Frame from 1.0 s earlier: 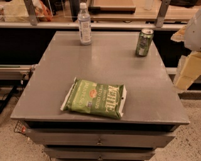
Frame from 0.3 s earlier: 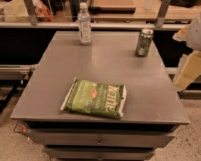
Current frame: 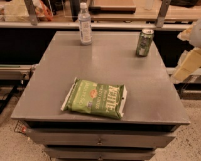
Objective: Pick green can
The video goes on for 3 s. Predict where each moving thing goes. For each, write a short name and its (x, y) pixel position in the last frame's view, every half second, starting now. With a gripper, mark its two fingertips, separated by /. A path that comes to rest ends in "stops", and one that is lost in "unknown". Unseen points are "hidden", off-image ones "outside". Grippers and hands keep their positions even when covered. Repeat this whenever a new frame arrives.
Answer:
robot gripper: (173, 81)/(178, 36) (166, 66)/(177, 33) (159, 53)/(173, 30) (148, 47)/(165, 29) (141, 45)/(159, 30) (138, 43)/(150, 33) (138, 40)/(141, 35)

